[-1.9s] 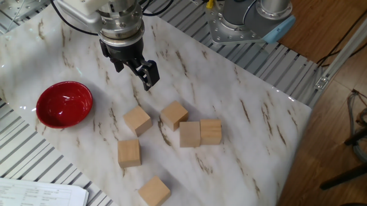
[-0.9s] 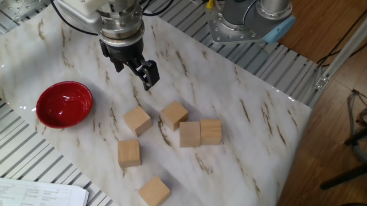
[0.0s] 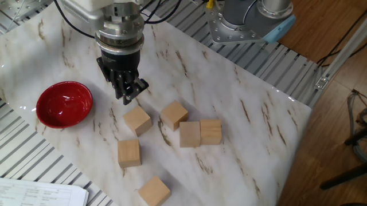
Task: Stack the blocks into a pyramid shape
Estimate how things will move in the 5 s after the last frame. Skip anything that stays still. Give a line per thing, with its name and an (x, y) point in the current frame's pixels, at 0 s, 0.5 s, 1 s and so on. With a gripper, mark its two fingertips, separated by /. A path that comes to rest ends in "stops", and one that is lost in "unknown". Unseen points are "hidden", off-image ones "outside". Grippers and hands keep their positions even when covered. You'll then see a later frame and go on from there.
gripper: (125, 99)/(125, 99) (123, 99)/(122, 98) (122, 94)/(122, 93) (144, 85)/(144, 84) (147, 83)/(146, 83) (145, 89)/(144, 89) (141, 101)/(141, 100) (138, 105)/(137, 105) (135, 105)/(135, 105) (134, 106)/(134, 106) (133, 111)/(133, 111)

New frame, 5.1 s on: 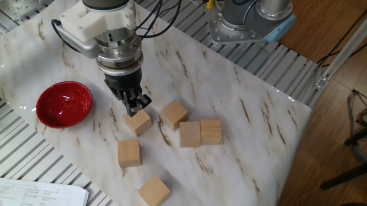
gripper: (134, 113)/(133, 113) (128, 118)/(127, 118) (124, 118)/(123, 118) (121, 119)/(121, 118) (113, 126)/(113, 126) (124, 119)/(123, 119) (134, 108)/(134, 108) (131, 114)/(131, 114) (132, 120)/(132, 120) (131, 123)/(131, 123) (120, 128)/(119, 127)

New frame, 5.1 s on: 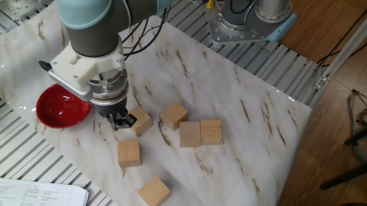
gripper: (118, 128)/(117, 128) (115, 127)/(114, 127) (113, 130)/(113, 129) (126, 128)/(126, 127) (133, 115)/(133, 115) (130, 115)/(129, 115) (128, 115)/(128, 115) (129, 116)/(129, 115) (132, 114)/(132, 114) (134, 116)/(132, 114) (135, 113)/(118, 103)

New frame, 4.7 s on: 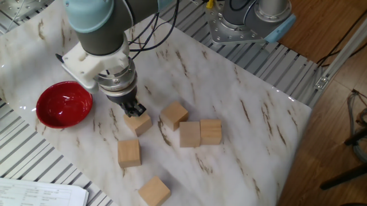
gripper: (134, 116)/(129, 112) (137, 113)/(114, 100) (145, 116)/(120, 104) (143, 118)/(123, 107) (143, 121)/(123, 109) (146, 123)/(127, 110) (148, 127)/(131, 113) (143, 125)/(129, 109) (142, 121)/(128, 105) (144, 123)/(130, 107) (143, 126)/(129, 110)

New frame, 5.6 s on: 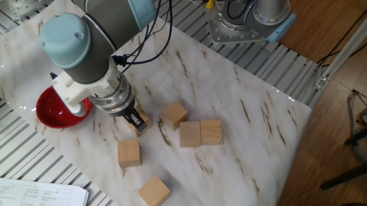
wooden block: (138, 121) (138, 121) (138, 121) (138, 121) (137, 121) (137, 121) (137, 122) (136, 123) (135, 123) (131, 121) (122, 118)
gripper: (142, 127)/(128, 111) (143, 126)/(127, 109) (144, 126)/(129, 110) (143, 127)/(128, 111) (143, 126)/(129, 111) (145, 127)/(130, 112) (143, 129)/(133, 118) (138, 127)/(136, 124) (135, 127)/(133, 124) (133, 121)/(131, 119) (123, 119)/(123, 118)

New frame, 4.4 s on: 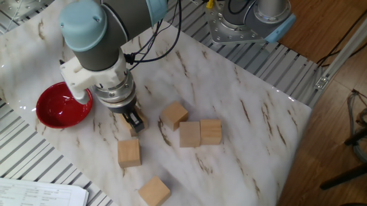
wooden block: (133, 121) (124, 119) (123, 117) (120, 109) (118, 103) (118, 100) (118, 97) (117, 97) (117, 99) stops
gripper: (134, 123)/(132, 120) (125, 119)/(125, 118) (124, 117)/(124, 117) (123, 111)/(122, 111) (119, 103)/(119, 103) (119, 104)/(118, 103) (120, 100)/(119, 100) (119, 97)/(119, 96) (118, 101)/(118, 100) stops

